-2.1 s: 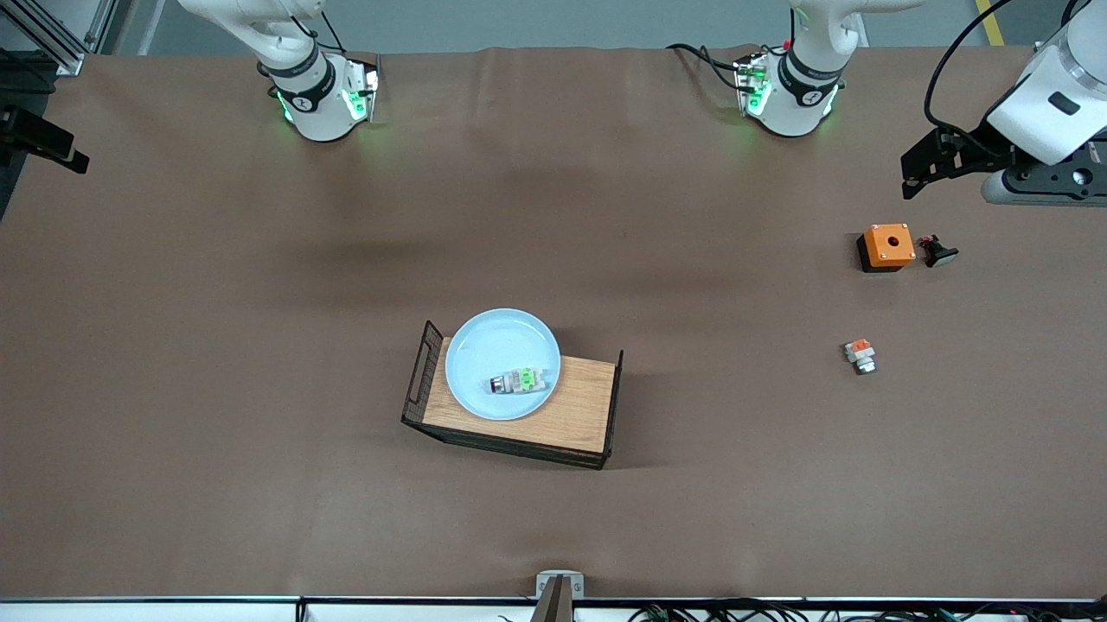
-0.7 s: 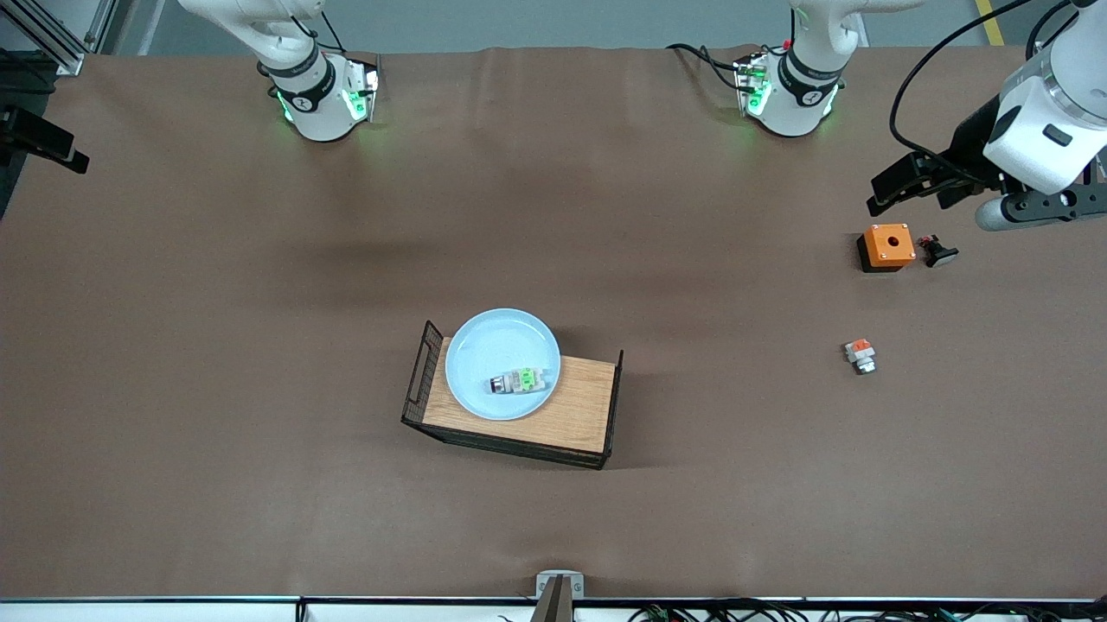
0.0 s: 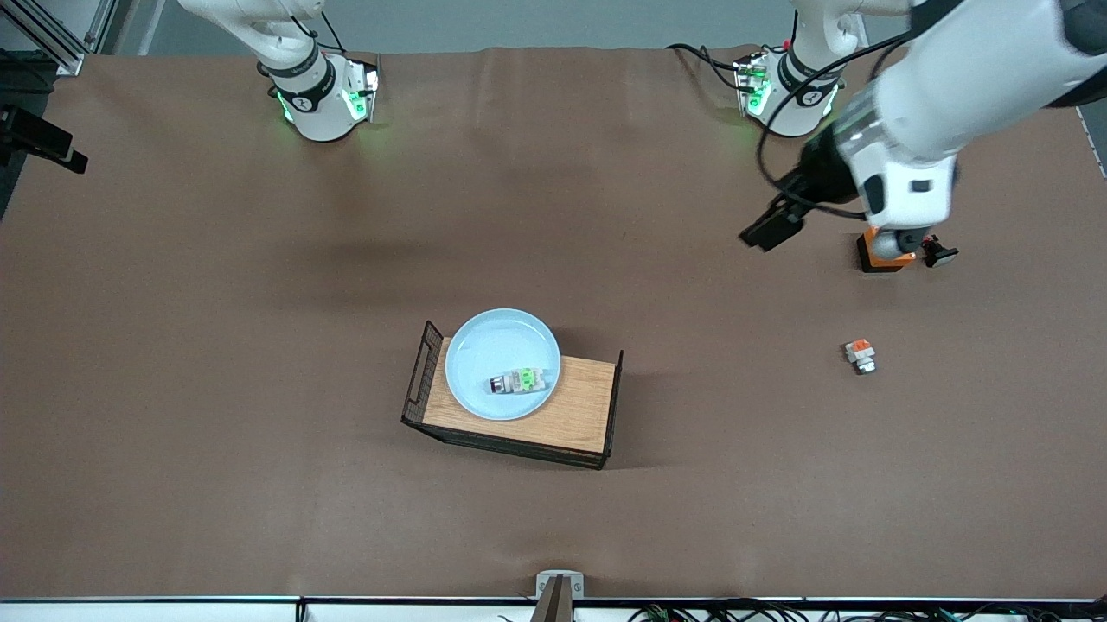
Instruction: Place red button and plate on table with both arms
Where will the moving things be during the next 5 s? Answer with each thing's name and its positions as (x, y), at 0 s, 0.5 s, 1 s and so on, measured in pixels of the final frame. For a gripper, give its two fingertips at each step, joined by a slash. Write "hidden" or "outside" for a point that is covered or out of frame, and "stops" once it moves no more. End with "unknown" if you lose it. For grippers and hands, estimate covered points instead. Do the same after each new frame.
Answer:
robot's left gripper: (743, 240)/(775, 191) (650, 316)/(649, 252) (596, 378)/(581, 316) (548, 390)/(537, 332) (539, 394)/(530, 339) (533, 396)/(525, 344) (525, 399)/(518, 348) (525, 403)/(517, 352) (521, 402)/(513, 353) (520, 402)/(513, 355) (518, 396)/(513, 364)
robot's right gripper: (12, 159)/(84, 166) (12, 159)/(84, 166) (15, 165)/(87, 172) (19, 175)/(90, 183) (18, 175)/(89, 183) (30, 193)/(98, 202) (29, 196)/(98, 205) (75, 221)/(143, 226) (116, 221)/(183, 223) (149, 216)/(208, 225) (190, 220)/(247, 237)

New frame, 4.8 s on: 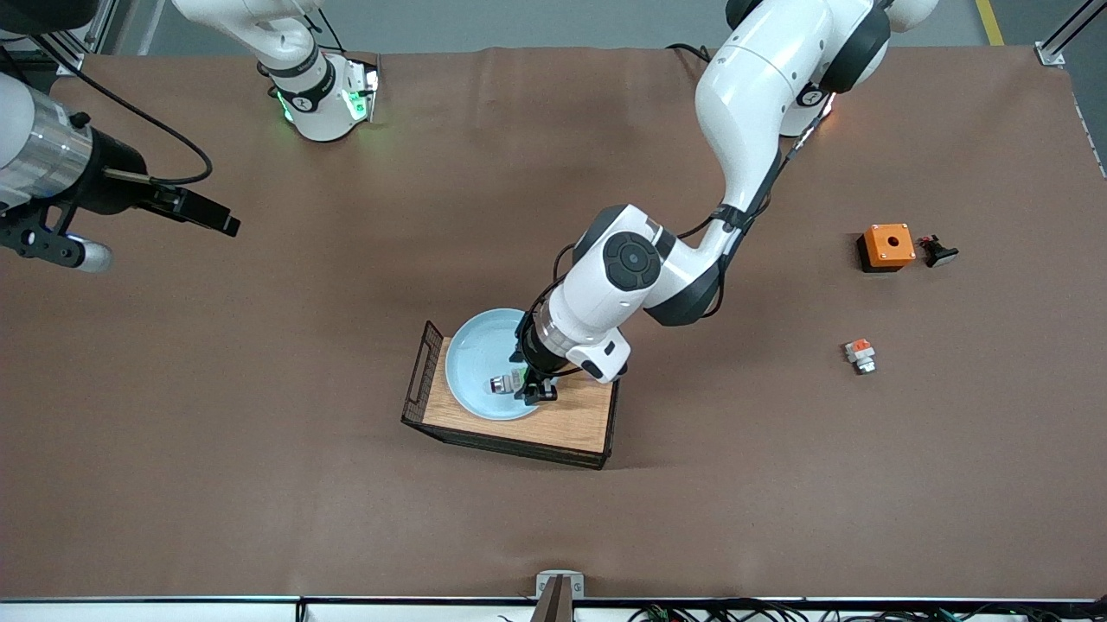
push button with green and white body: (519, 382) (515, 378) (514, 378) (545, 357) (602, 329) (703, 309) (782, 317) (828, 328) (814, 338) (805, 348) (802, 351)
robot's left gripper: (518, 397)/(513, 362) (516, 392)/(512, 369) (515, 393)/(511, 370) (535, 381)/(533, 356) (593, 340)/(602, 315) (695, 320)/(714, 300) (773, 318)/(797, 306) (816, 332)/(838, 328) (801, 336)/(821, 336) (794, 349)/(813, 351) (793, 348)/(812, 350)
robot's right gripper: (179, 212)/(236, 229) (202, 231)/(257, 250) (258, 232)/(304, 262) (288, 243)/(310, 292) (314, 244)/(338, 290) (336, 250)/(361, 294) (383, 238)/(398, 287) (406, 245)/(415, 296) (444, 266)/(454, 315) (474, 282)/(487, 327) (471, 287)/(485, 332)

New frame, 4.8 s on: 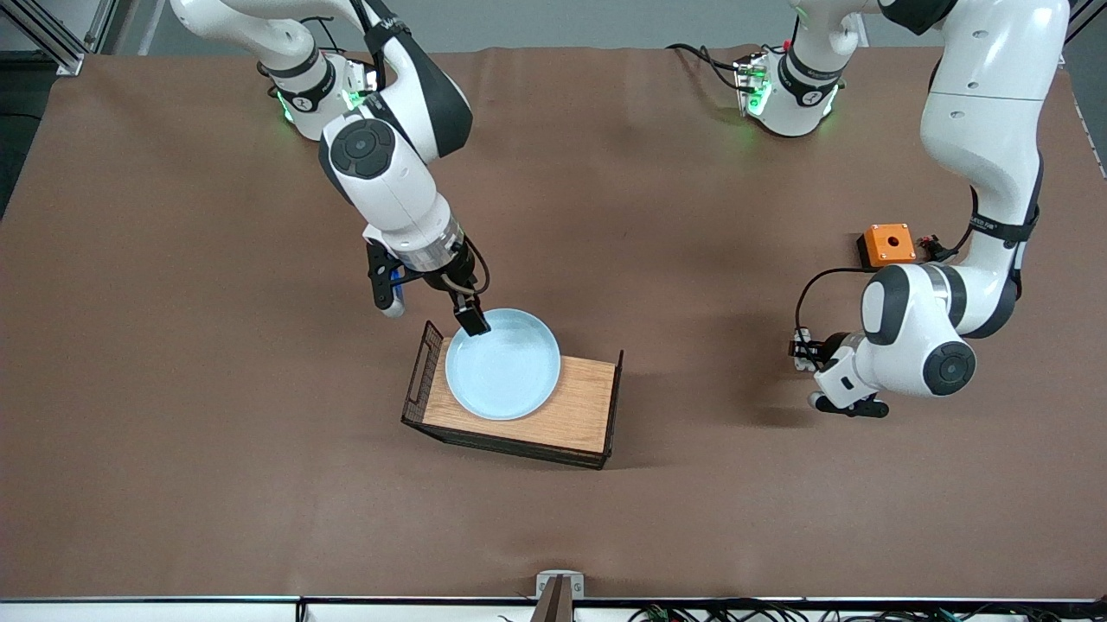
light blue plate: (503, 365) (503, 365) (503, 365) (503, 365) (503, 365) (503, 363) (503, 367) (506, 373) (510, 373) (515, 367) (517, 338)
robot's left gripper: (793, 349)/(812, 351) (790, 348)/(809, 349) (789, 359)/(833, 361) (865, 346)/(919, 346) (902, 331)/(963, 327) (928, 260)/(997, 262) (937, 198)/(1009, 201) (914, 187)/(987, 192) (908, 188)/(981, 193) (912, 195)/(984, 201) (914, 198)/(986, 203)
robot's right gripper: (472, 285)/(484, 330) (467, 293)/(486, 335) (453, 304)/(475, 344) (456, 308)/(476, 345) (461, 312)/(480, 346) (468, 319)/(482, 343) (475, 329)/(481, 340) (483, 333)/(484, 335) (486, 332)/(487, 334) (487, 321)/(488, 322) (491, 293)/(492, 295)

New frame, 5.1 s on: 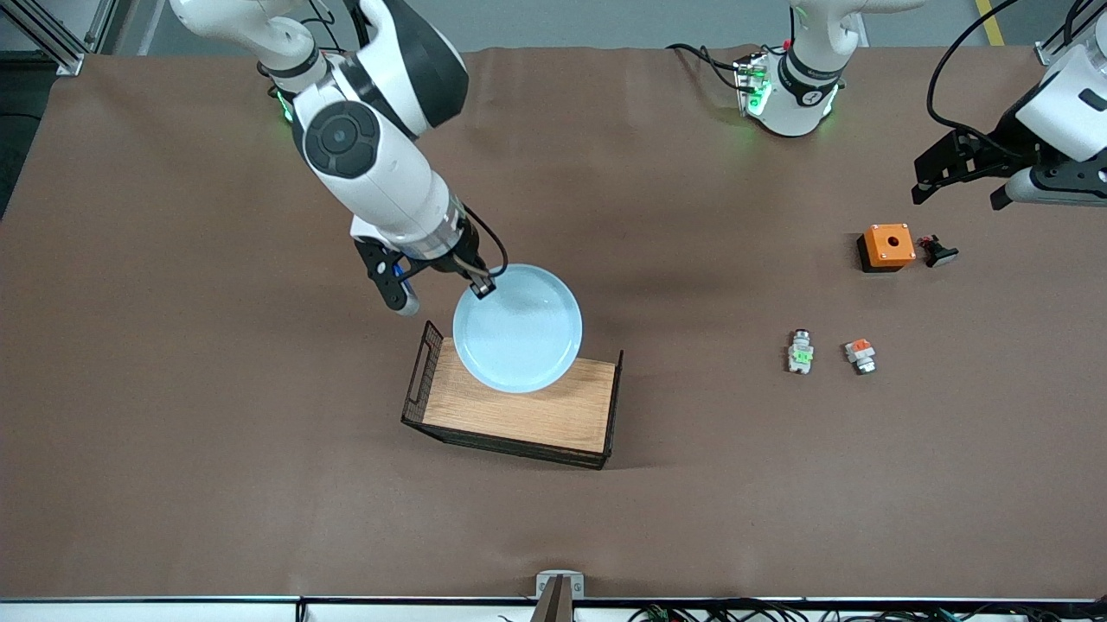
light blue plate: (517, 328) (469, 284) (403, 287) (338, 291) (277, 295) (251, 305) (255, 315) (265, 321) (265, 326) stops
robot's right gripper: (487, 278)/(488, 280) (424, 239)/(426, 240) (323, 258)/(325, 259) (243, 272)/(244, 272) (228, 297)/(229, 297) (202, 315)/(203, 315) (211, 328)/(212, 327) (224, 335)/(225, 334) (221, 340)/(223, 339) (218, 342)/(225, 338) (197, 355)/(228, 336)

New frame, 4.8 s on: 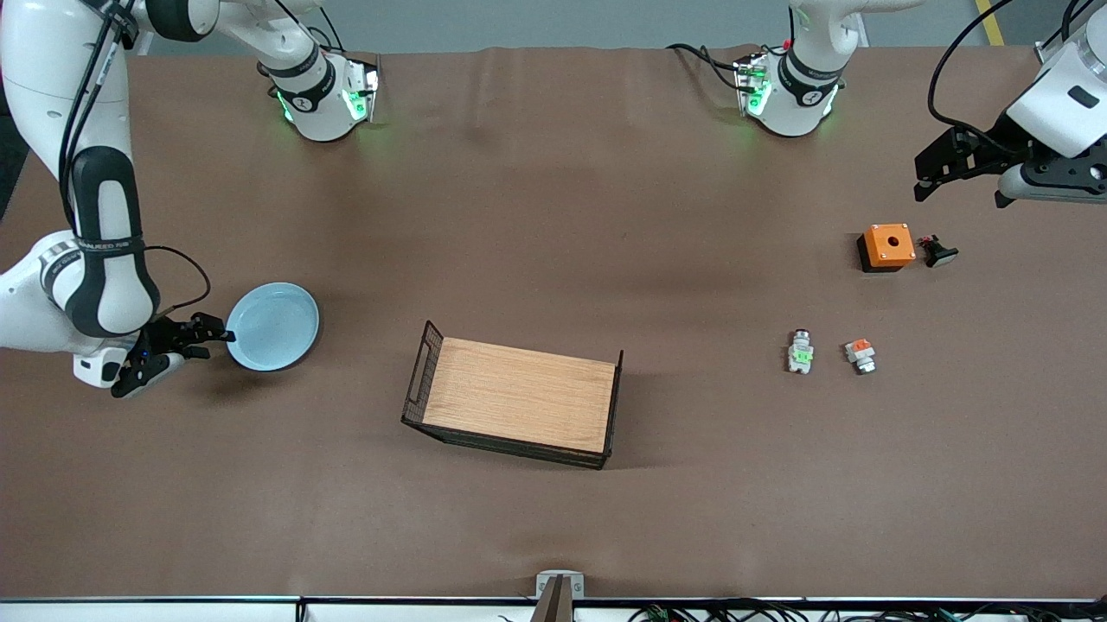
robot's left gripper: (919, 197)/(994, 202) (919, 196)/(993, 202) (920, 195)/(994, 201) (920, 194)/(995, 199) (920, 192)/(995, 197) (922, 192)/(997, 197) (922, 192)/(997, 197) (922, 191)/(996, 196) (921, 183)/(996, 189) (918, 180)/(993, 186) (912, 176)/(986, 183)
robot's right gripper: (207, 352)/(230, 337) (173, 347)/(215, 332) (160, 309)/(215, 299) (76, 260)/(143, 249) (33, 202)/(108, 196) (34, 191)/(111, 185) (36, 185)/(112, 179) (41, 189)/(118, 182) (42, 191)/(118, 183) (43, 192)/(119, 183) (39, 198)/(114, 192)

